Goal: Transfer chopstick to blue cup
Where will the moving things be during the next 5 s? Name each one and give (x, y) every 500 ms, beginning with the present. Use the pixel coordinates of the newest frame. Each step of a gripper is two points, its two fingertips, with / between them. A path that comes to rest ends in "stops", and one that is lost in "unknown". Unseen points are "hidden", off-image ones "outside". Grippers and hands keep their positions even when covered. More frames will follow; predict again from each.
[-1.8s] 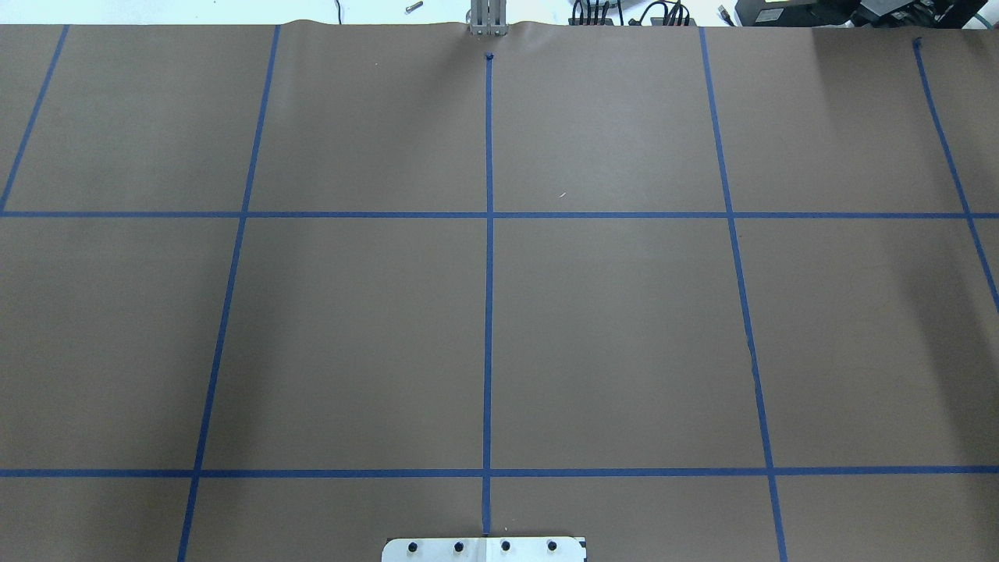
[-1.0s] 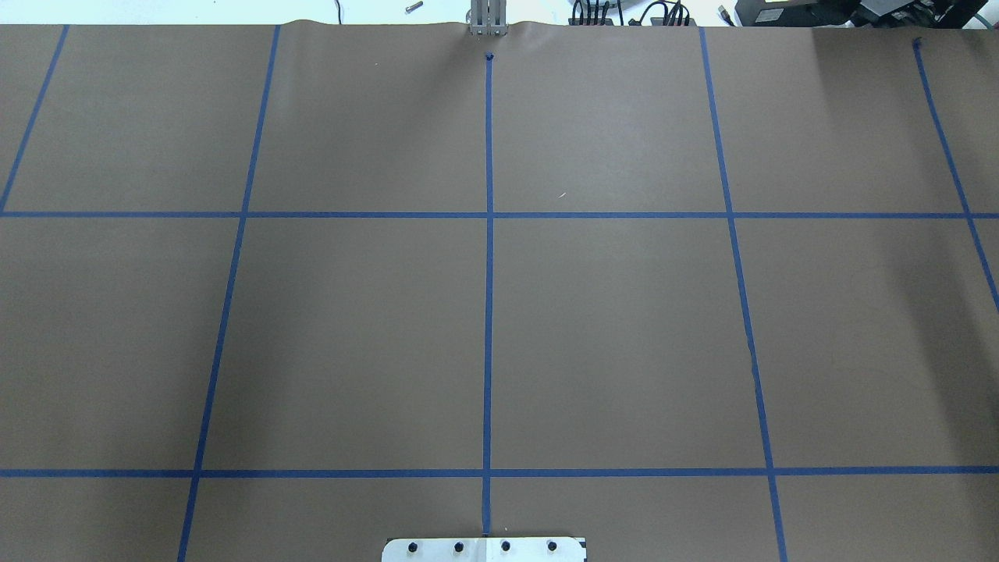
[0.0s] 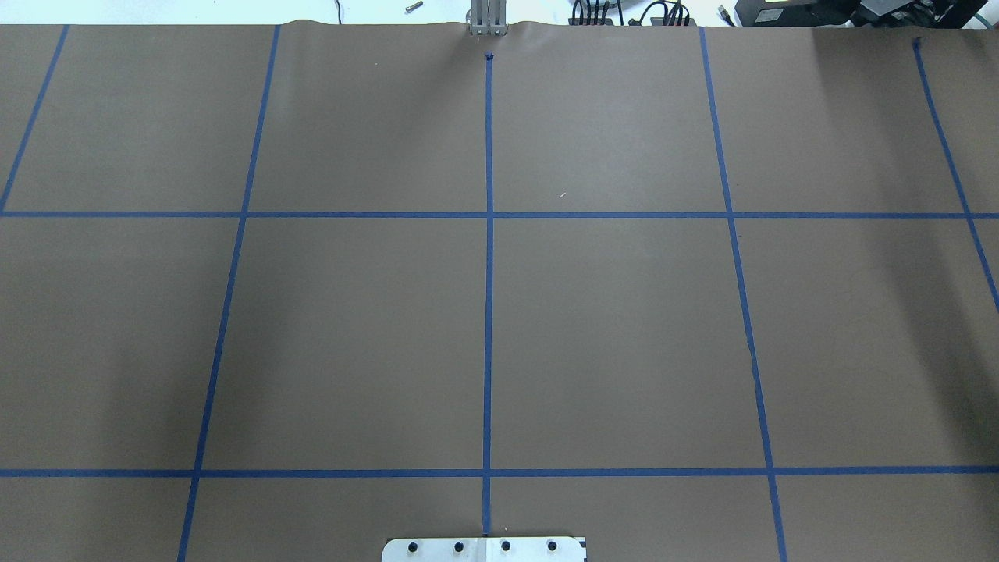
blue cup: hidden hidden hidden hidden hidden hidden hidden hidden (283, 188) (435, 262) (482, 306)
left gripper: outside outside outside outside outside outside outside outside (254, 176)/(249, 187) (427, 251)/(420, 265) (483, 299)/(477, 313)

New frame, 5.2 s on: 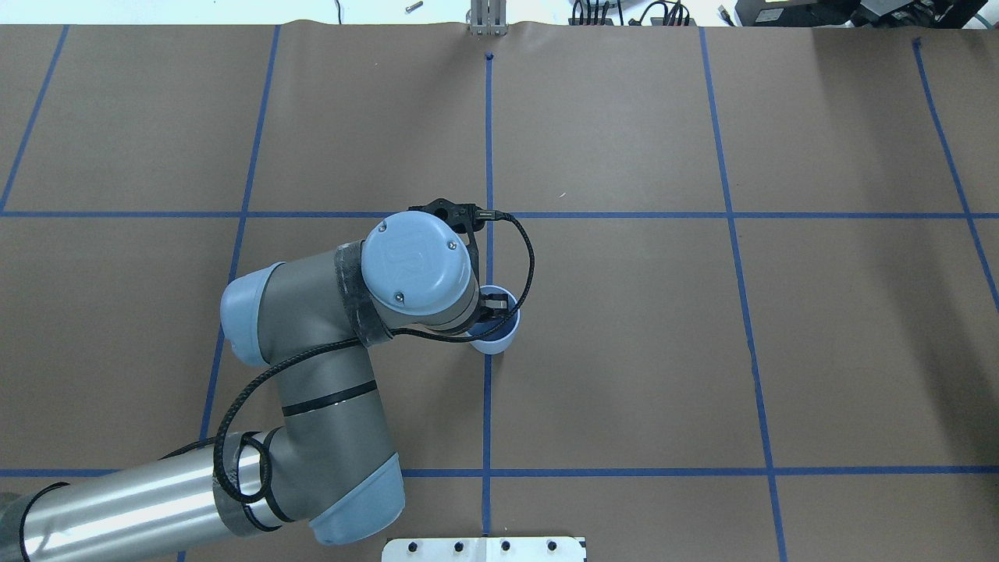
left gripper: (495, 314)/(489, 328) (498, 317)/(491, 331) (505, 289)/(495, 314) (416, 196)/(402, 221) outside outside outside outside outside outside outside

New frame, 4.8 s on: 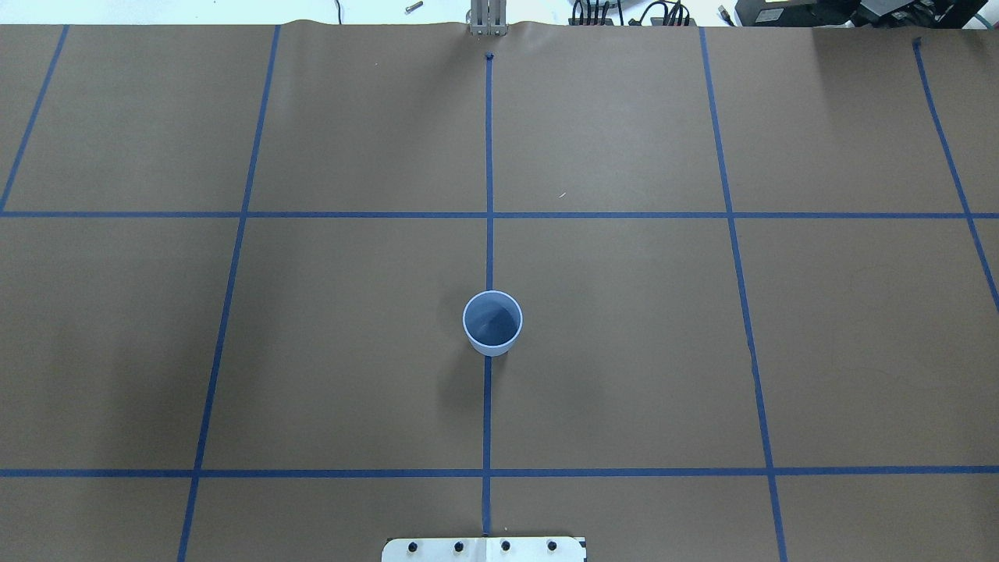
pink chopstick: hidden hidden hidden hidden hidden hidden hidden hidden hidden (909, 94) (727, 127)

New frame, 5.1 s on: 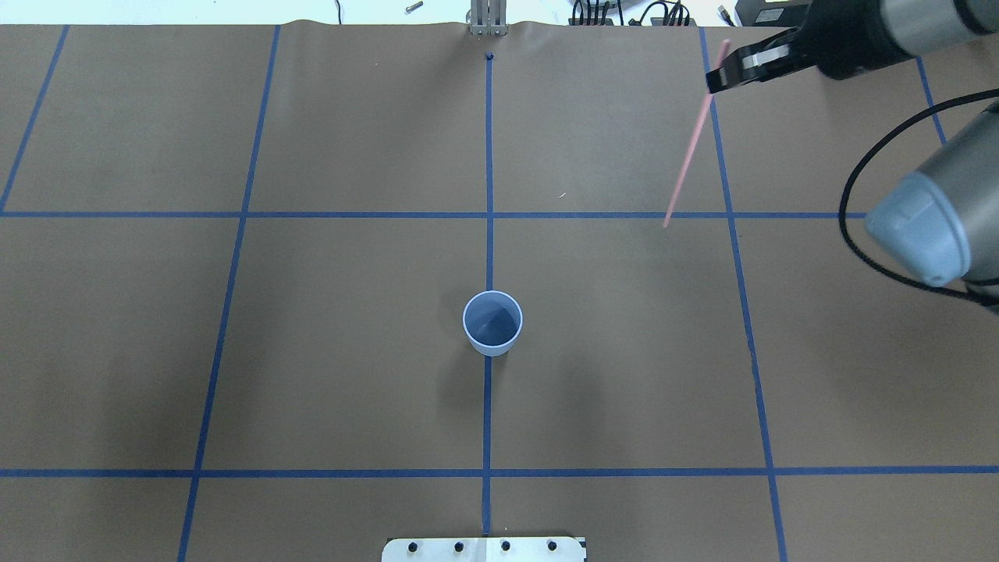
pink chopstick: (696, 133) (585, 175) (502, 216) hidden hidden hidden hidden hidden hidden (475, 289) (475, 289)
right gripper: (709, 76)/(712, 89) (585, 127)/(588, 139) (491, 175)/(494, 188) (472, 214)/(475, 226) (469, 246)/(473, 259) (467, 279)/(470, 291) (467, 285)/(472, 305) (462, 253)/(468, 277) (455, 206)/(460, 231) (545, 118)/(555, 147) (747, 127)/(754, 151)

